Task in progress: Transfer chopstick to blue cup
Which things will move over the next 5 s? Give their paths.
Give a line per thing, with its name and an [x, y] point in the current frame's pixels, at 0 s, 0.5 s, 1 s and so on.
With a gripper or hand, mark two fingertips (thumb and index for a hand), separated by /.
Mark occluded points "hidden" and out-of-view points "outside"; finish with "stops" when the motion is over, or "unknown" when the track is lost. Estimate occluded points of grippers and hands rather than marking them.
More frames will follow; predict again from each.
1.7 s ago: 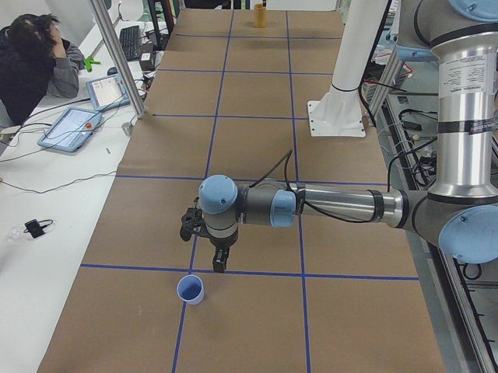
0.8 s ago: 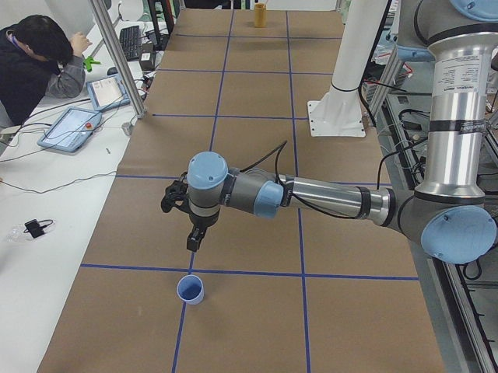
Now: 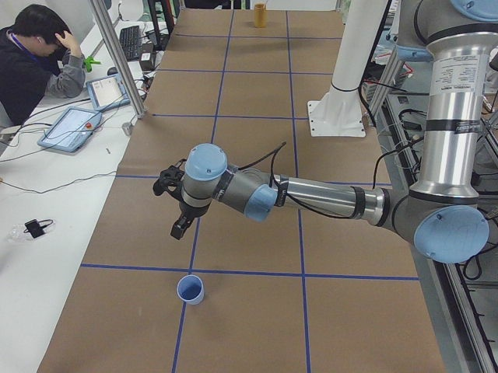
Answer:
blue cup: [191, 290] [191, 290] [191, 290] [191, 290] [191, 290] [191, 290] [189, 270] [187, 243] [189, 212] [205, 166] [221, 120]
left gripper: [175, 238]/[183, 222] [172, 270]/[180, 252] [171, 296]/[179, 277] [171, 321]/[179, 300] [171, 324]/[179, 304] [170, 321]/[178, 302] [170, 296]/[177, 280] [169, 263]/[174, 252] [173, 227]/[177, 219] [197, 176]/[199, 169] [220, 125]/[221, 120]
hand on the left: [61, 42]/[56, 34] [38, 22]/[36, 12] outside outside outside outside outside outside outside outside [11, 127]/[16, 132]
hand on the right: outside [58, 75]/[62, 80] [53, 79]/[57, 83] [47, 83]/[51, 87] stops

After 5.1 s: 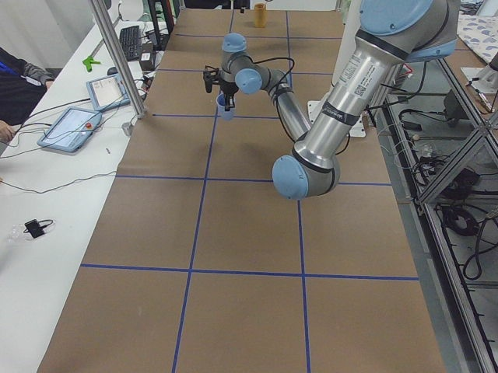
blue cup: [226, 107] [231, 106] [236, 104] [240, 104] stops
left gripper: [227, 110]/[227, 106] [233, 108]/[233, 104] [239, 106]/[238, 102] [243, 105]/[243, 101] [243, 108]/[242, 103] [240, 103]/[242, 97] [226, 117]/[232, 108] [197, 155]/[209, 140] [169, 192]/[186, 172] [174, 245]/[189, 225] [198, 307]/[205, 288]

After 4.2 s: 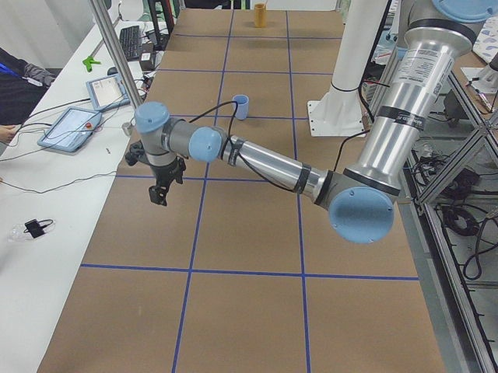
left gripper: [159, 204]/[178, 183] [183, 266]/[195, 246] [201, 310]/[208, 290] [210, 316]/[216, 296] [219, 322]/[224, 301] [225, 326]/[230, 305] stops

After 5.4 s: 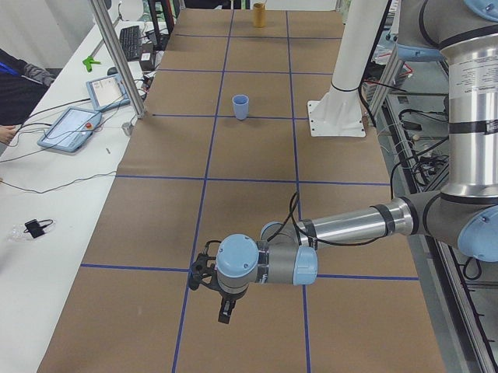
pink chopstick: [263, 6] [262, 4] [261, 2] hidden hidden hidden hidden hidden [225, 8] [227, 27] [230, 43]
left gripper: [223, 322]/[228, 301] [225, 323]/[230, 302] [226, 324]/[231, 303] [227, 325]/[232, 304] [228, 324]/[233, 303] [229, 320]/[234, 299] [230, 316]/[234, 296] [232, 304]/[235, 285] [236, 294]/[238, 276] [242, 298]/[243, 279] [246, 300]/[247, 281]

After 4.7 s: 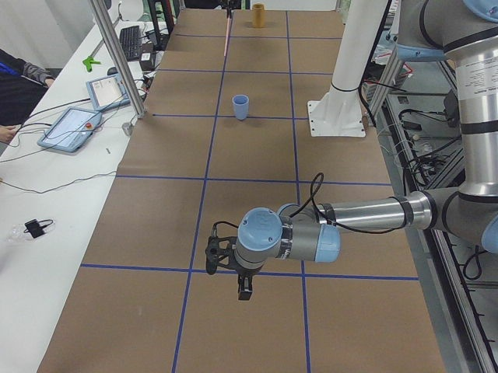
pink chopstick: [228, 35] [232, 49] [236, 61] [239, 67] [242, 73] [244, 79] [245, 84] [243, 91] stops
left gripper: [244, 299]/[246, 281] [247, 301]/[248, 282] [249, 303]/[250, 283] [251, 303]/[251, 284] stops
right gripper: [228, 18]/[231, 18] [233, 32]/[236, 32] [238, 43]/[241, 43] [241, 50]/[244, 50] [244, 57]/[247, 57] [246, 62]/[249, 63] [247, 66]/[251, 67] [246, 67]/[254, 69] [240, 62]/[255, 66] [233, 54]/[253, 61] outside

